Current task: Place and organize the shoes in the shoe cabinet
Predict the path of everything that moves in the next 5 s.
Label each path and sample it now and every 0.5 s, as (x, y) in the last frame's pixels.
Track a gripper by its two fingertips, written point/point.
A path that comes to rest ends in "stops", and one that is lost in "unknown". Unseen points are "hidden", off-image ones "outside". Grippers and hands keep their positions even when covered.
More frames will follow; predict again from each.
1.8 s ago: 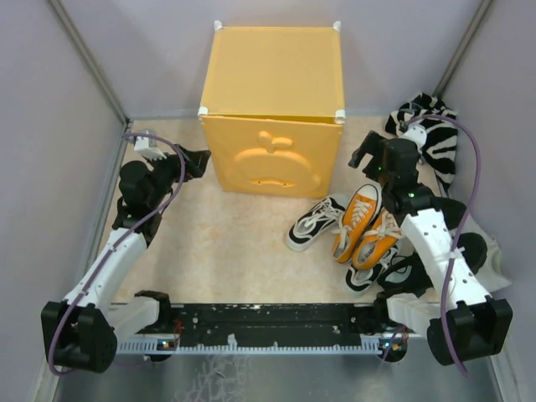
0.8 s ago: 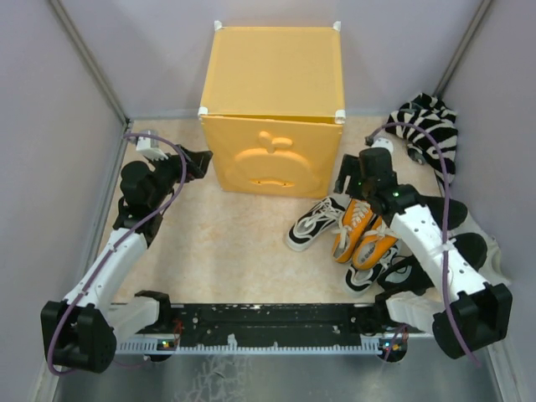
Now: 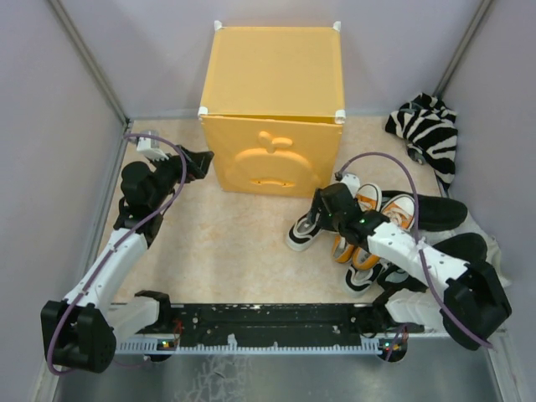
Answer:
yellow cabinet door: (272, 156) (272, 156) (272, 156) (272, 156) (272, 154) (272, 158) (271, 164) (268, 171) (262, 180) (230, 196) (187, 201)
black sneaker with white laces: (317, 223) (317, 223) (317, 223) (317, 223) (323, 199) (359, 193) (388, 195) (388, 204) stops
robot's left gripper: (190, 155)/(211, 152) (191, 155)/(212, 153) (190, 156)/(212, 153) (189, 155)/(211, 153) (189, 155)/(210, 153) (190, 155)/(211, 153) (180, 133)/(200, 139) (185, 136)/(204, 142) (182, 128)/(199, 141) (169, 136)/(186, 162) (177, 145)/(192, 170)
robot's right gripper: (309, 215)/(331, 220) (316, 220)/(326, 223) (311, 218)/(325, 222) (322, 221)/(323, 222) (331, 194)/(332, 195) (395, 194)/(396, 194) (404, 194)/(406, 195) (377, 191)/(401, 201) (327, 181)/(349, 185) (257, 221)/(277, 213) (322, 206)/(347, 209)

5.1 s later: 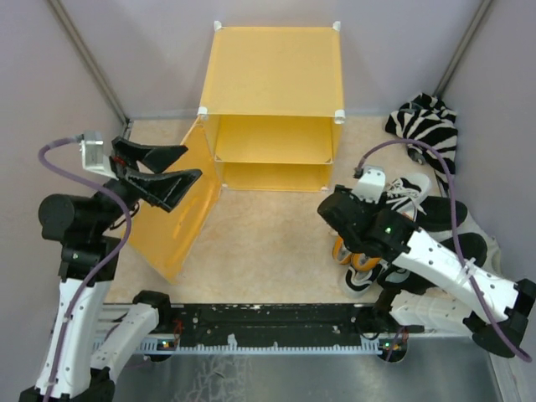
yellow cabinet door: (176, 201) (152, 185) (144, 174) (143, 170) (143, 171) (145, 175) (148, 180) (151, 186) (159, 192) (167, 197) (168, 197)
black sneaker with white laces: (391, 206) (391, 206) (387, 205) (364, 194) (290, 214) (272, 228) (271, 229) (271, 229) (271, 229) (261, 237) (256, 199)
orange sneaker: (357, 223) (357, 223) (356, 222) (335, 212) stops
robot's left gripper: (186, 146)/(199, 167) (206, 163)/(219, 173) (207, 165)/(221, 177) (206, 163)/(222, 174) (206, 164)/(222, 174) stops
robot's right gripper: (341, 207)/(366, 212) (379, 206)/(402, 216) (384, 214)/(389, 217) (377, 204)/(378, 205) (294, 226)/(295, 226) (260, 234)/(286, 228) (266, 252)/(290, 244) (270, 255)/(293, 248) (271, 249)/(289, 243) (283, 244)/(284, 244) (282, 214)/(284, 214)

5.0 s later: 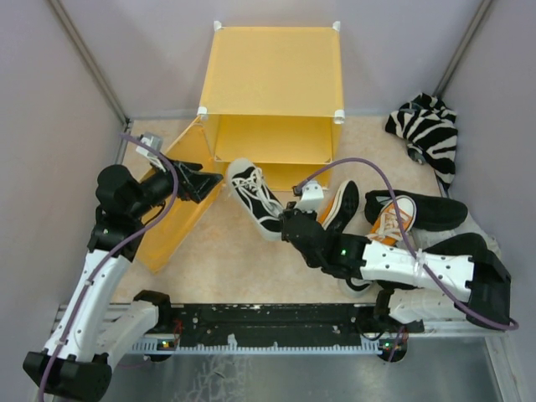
black sneaker with white laces: (256, 199) (249, 164) (240, 134) (234, 126) stops
robot's left gripper: (202, 165)/(221, 175) (200, 171)/(218, 186) (195, 175)/(215, 191) (195, 177)/(214, 193) (193, 178)/(214, 194) (192, 179)/(213, 195) (191, 178)/(212, 194) stops
robot's right gripper: (282, 214)/(284, 214) (272, 182)/(273, 183) (254, 152)/(255, 152) (243, 150)/(245, 150) (236, 143)/(238, 145) (235, 138)/(238, 139) (228, 133)/(239, 139) (240, 157)/(257, 163) (318, 196)/(347, 205) (358, 241)/(381, 250) (361, 247)/(363, 248)

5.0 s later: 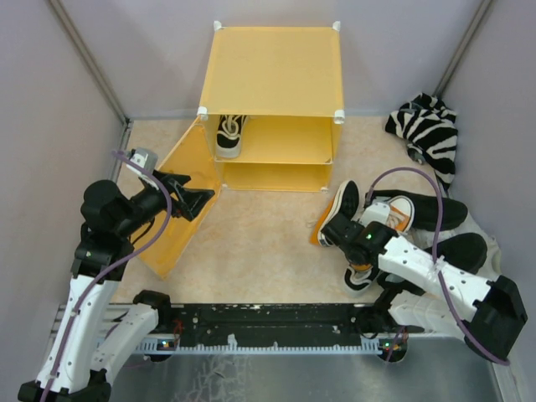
orange sneaker: (336, 214) (336, 214) (331, 212) (324, 210) (333, 216) (343, 223) (345, 226) (345, 226) (343, 225) (307, 222) (242, 221)
orange sneaker: (383, 233) (337, 235) (304, 230) (279, 237) (273, 240) stops
robot's right gripper: (361, 247)/(364, 248) (338, 242)/(338, 242) (287, 245)/(288, 245) (270, 249)/(271, 249) (274, 242)/(295, 240) (300, 225)/(322, 229) (318, 231)/(341, 235) (333, 230)/(357, 234) (339, 242)/(352, 243) (311, 241)/(318, 241) (245, 241)/(251, 241)

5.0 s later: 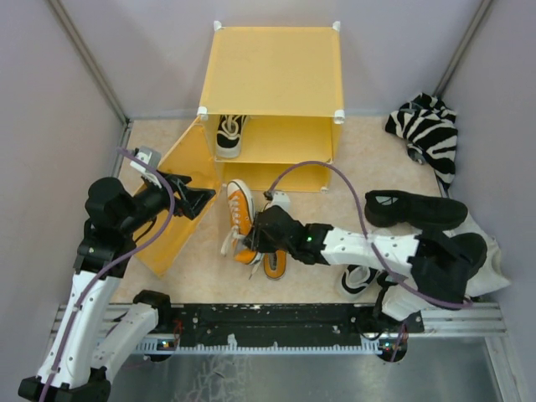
orange sneaker: (242, 221) (240, 239) (247, 242) (247, 242) (247, 242) (250, 243) (250, 212) (261, 169) (271, 141) (275, 129) (275, 128)
orange sneaker: (273, 240) (273, 240) (273, 240) (273, 240) (274, 240) (277, 239) (278, 205) (290, 163) (299, 138) (302, 127) (303, 128)
robot's right gripper: (246, 240)/(252, 240) (230, 252)/(251, 251) (245, 245)/(268, 241) (250, 251)/(274, 247) (252, 259)/(270, 256) (264, 257)/(265, 256) (272, 227)/(273, 227) (286, 188)/(287, 188) (291, 149)/(292, 149) (291, 137)/(292, 137) (286, 133)/(303, 132)

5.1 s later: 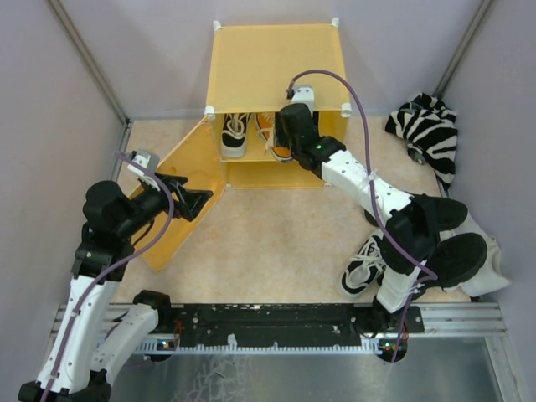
orange sneaker: (302, 129) (302, 130) (302, 130) (303, 130) (307, 130) (317, 129) stops
robot's right gripper: (284, 132)/(304, 131) (293, 135)/(318, 133) (301, 152)/(324, 147) (300, 152)/(315, 149) (316, 146)/(317, 146) (323, 139)/(325, 139) (314, 139)/(334, 138) (301, 136)/(326, 131) (284, 157)/(306, 147) (284, 154)/(301, 146) (284, 150)/(299, 144)

